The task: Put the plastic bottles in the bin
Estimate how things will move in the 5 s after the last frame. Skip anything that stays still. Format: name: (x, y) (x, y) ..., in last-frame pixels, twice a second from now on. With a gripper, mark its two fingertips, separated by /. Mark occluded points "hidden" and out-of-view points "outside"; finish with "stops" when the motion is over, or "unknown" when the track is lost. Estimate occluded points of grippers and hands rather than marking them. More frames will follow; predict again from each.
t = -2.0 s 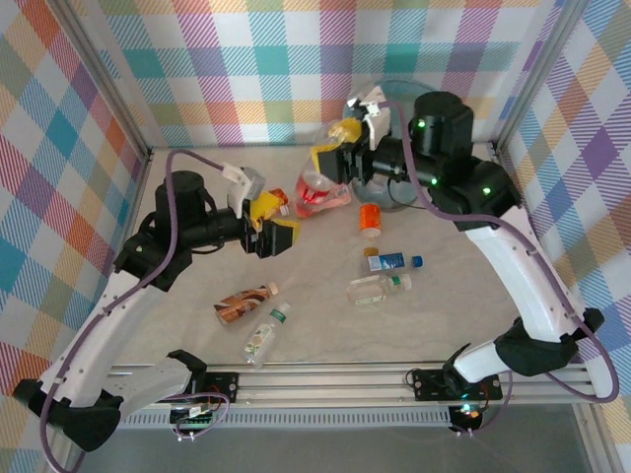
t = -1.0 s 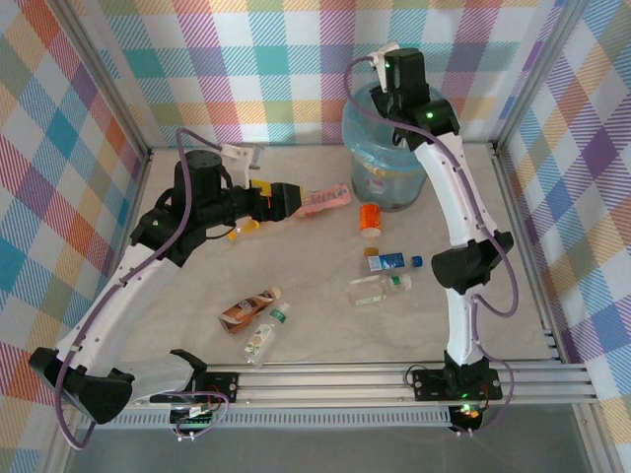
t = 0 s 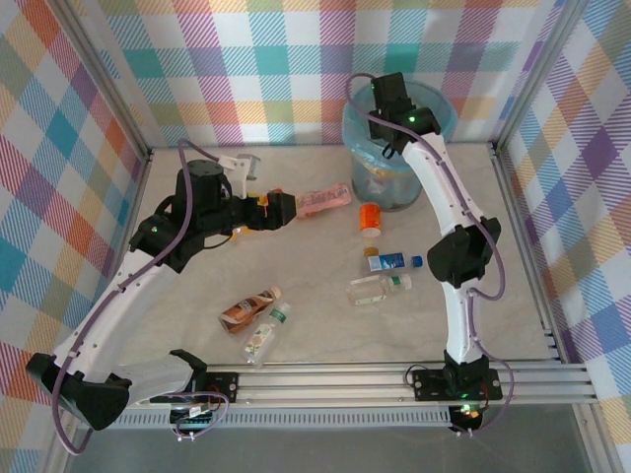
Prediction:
large orange bottle with yellow cap: (259, 212) (259, 212) (259, 212) (259, 212) (259, 212) (259, 212) (260, 211) (260, 209) (258, 198) (265, 178) (276, 188)
robot's left gripper: (264, 198)/(295, 202) (263, 199)/(295, 202) (256, 201)/(290, 203) (238, 230)/(275, 230) (230, 253)/(267, 255) (233, 216)/(265, 217) (233, 223)/(261, 225) (239, 225)/(260, 227) (229, 209)/(251, 211) (238, 188)/(260, 194) (255, 201)/(274, 215)
robot's right gripper: (383, 122)/(406, 118) (389, 134)/(413, 135) (381, 123)/(413, 125) (374, 101)/(410, 102) (317, 188)/(344, 177) (330, 190)/(359, 174) (332, 196)/(362, 178) (333, 197)/(362, 180) (333, 195)/(361, 179) (318, 181)/(339, 159) (311, 177)/(322, 150)

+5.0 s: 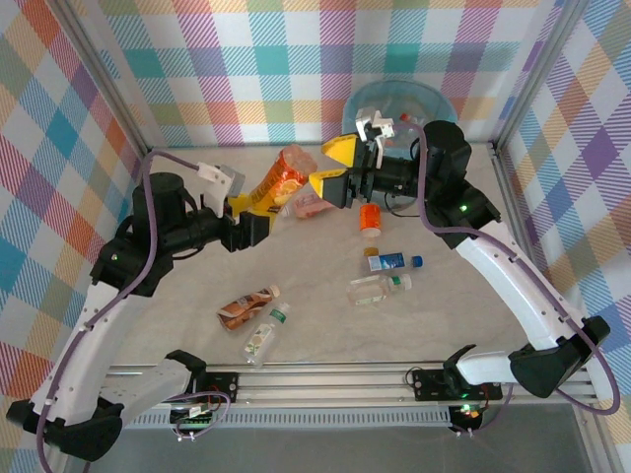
large orange bottle with yellow cap: (276, 188) (285, 192) (299, 177) (314, 157) (350, 121) (381, 106) (387, 128) (389, 134) (390, 135) hidden (390, 135)
robot's left gripper: (256, 201)/(274, 215) (264, 205)/(280, 222) (271, 210)/(285, 226) (257, 203)/(282, 229) (230, 186)/(264, 207) (226, 187)/(262, 203) (215, 198)/(253, 209) (212, 204)/(250, 212) (204, 214)/(244, 215) (199, 249)/(239, 246) (213, 258)/(251, 260)
robot's right gripper: (311, 177)/(322, 151) (306, 188)/(312, 157) (297, 196)/(300, 170) (299, 180)/(306, 161) (351, 99)/(373, 88) (362, 83)/(384, 77) (372, 115)/(391, 110) (375, 134)/(395, 130) (373, 128)/(407, 128) (344, 111)/(384, 107) (308, 143)/(347, 130)

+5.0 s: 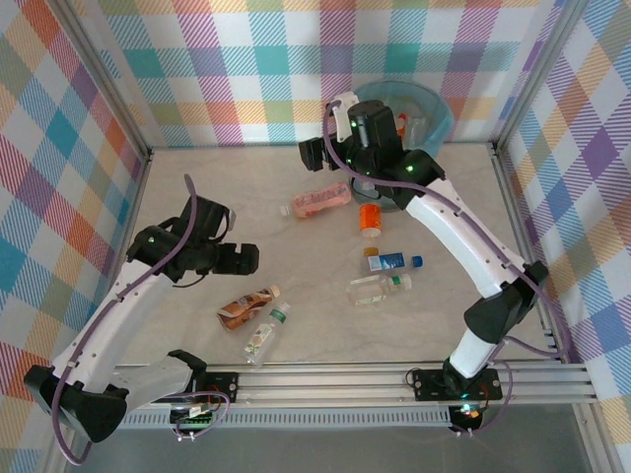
clear square bottle with green neck band: (378, 289) (378, 289) (378, 289) (378, 289) (378, 289) (378, 289) (378, 289) (378, 289) (383, 287) (385, 276) (370, 233)
small bottle with orange label and gold cap: (370, 228) (370, 228) (370, 228) (370, 228) (370, 228) (370, 228) hidden (370, 228) (360, 228) (353, 229) hidden
robot's left gripper: (213, 257)/(251, 259) (218, 277)/(254, 275) (214, 289)/(249, 283) (231, 295)/(263, 294) (287, 247)/(318, 257) (336, 239)/(364, 250) (347, 271)/(370, 289) (350, 282)/(369, 302) (354, 293)/(365, 308) (361, 282)/(369, 297) (350, 236)/(363, 252)
robot's right gripper: (308, 143)/(347, 130) (316, 162)/(353, 146) (302, 168)/(332, 151) (304, 203)/(331, 185) (329, 191)/(363, 172) (381, 185)/(424, 170) (372, 195)/(415, 179) (370, 192)/(412, 176) (372, 192)/(413, 179) (377, 187)/(416, 175) (366, 172)/(399, 155)

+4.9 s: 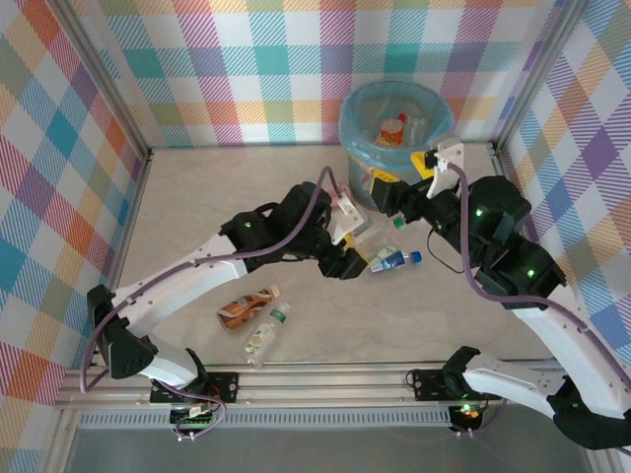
clear square bottle with green neck band: (375, 239) (354, 209) (345, 196) (346, 191) (348, 144) (370, 108) (376, 120) (382, 131) stops
robot's left gripper: (354, 245)/(365, 262) (329, 216)/(344, 232) (323, 208)/(340, 223) (321, 205)/(340, 222) (297, 195)/(328, 215) (275, 196)/(309, 215) (277, 205)/(310, 224) (280, 207)/(313, 226) (282, 210)/(315, 229) (279, 210)/(312, 228) (277, 211)/(311, 226)
robot's right gripper: (375, 171)/(410, 157) (343, 174)/(369, 154) (347, 157)/(369, 148) (347, 159)/(358, 154) (356, 105)/(371, 98) (357, 76)/(373, 71) (376, 94)/(390, 90) (375, 111)/(388, 107) (380, 110)/(394, 108) (377, 111)/(392, 110) (374, 93)/(405, 93)

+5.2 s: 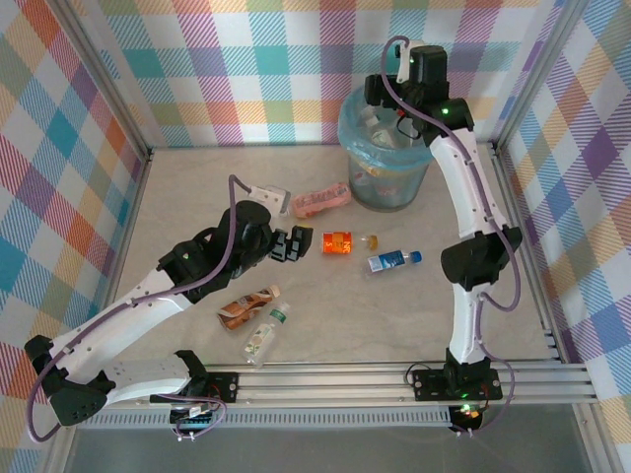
clear bottle with floral label and green band: (265, 335) (265, 335) (265, 335) (265, 335) (264, 337) (288, 290) (309, 262) (325, 253) (334, 247) (339, 216) (348, 177)
robot's left gripper: (268, 215)/(304, 227) (280, 239)/(313, 254) (246, 295)/(279, 304) (241, 333)/(273, 338) (252, 341)/(274, 345) (279, 302)/(298, 311) (306, 252)/(320, 271) (321, 252)/(332, 273) (322, 250)/(334, 272) (290, 231)/(317, 262) (250, 219)/(286, 246)
robot's right gripper: (371, 84)/(404, 84) (359, 147)/(391, 142) (371, 188)/(401, 185) (365, 191)/(394, 187) (367, 190)/(397, 186) (367, 184)/(395, 178) (355, 207)/(361, 180) (345, 231)/(343, 210) (346, 227)/(344, 214) (343, 200)/(347, 189) (379, 115)/(390, 113)

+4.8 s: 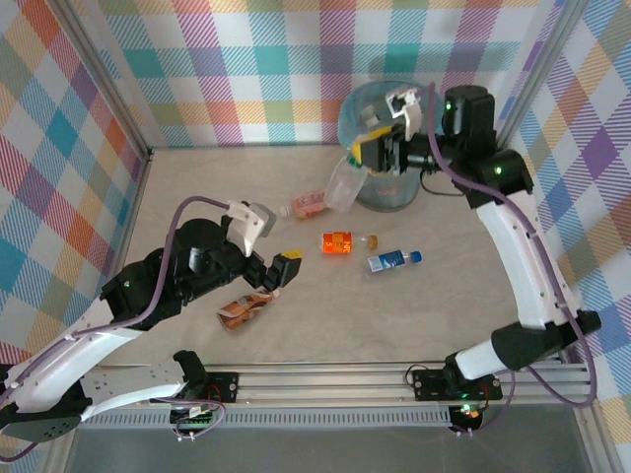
clear bottle with floral label and green band: (348, 177) hidden hidden hidden hidden hidden hidden hidden (407, 134) stops
robot's left gripper: (265, 222)/(299, 252) (236, 219)/(275, 243) (249, 219)/(287, 244) (246, 221)/(285, 244) (241, 226)/(279, 249) (245, 231)/(282, 254) (239, 232)/(279, 249) (263, 242)/(299, 252) (307, 244)/(337, 255) (329, 257)/(356, 271) (335, 256)/(361, 270)
robot's right gripper: (355, 147)/(364, 141) (403, 79)/(418, 79) (377, 85)/(392, 79) (379, 87)/(393, 80) (389, 93)/(402, 86) (374, 110)/(402, 95) (349, 103)/(382, 89) (336, 131)/(369, 117) (362, 180)/(392, 171) (387, 193)/(418, 185) (400, 214)/(429, 211)

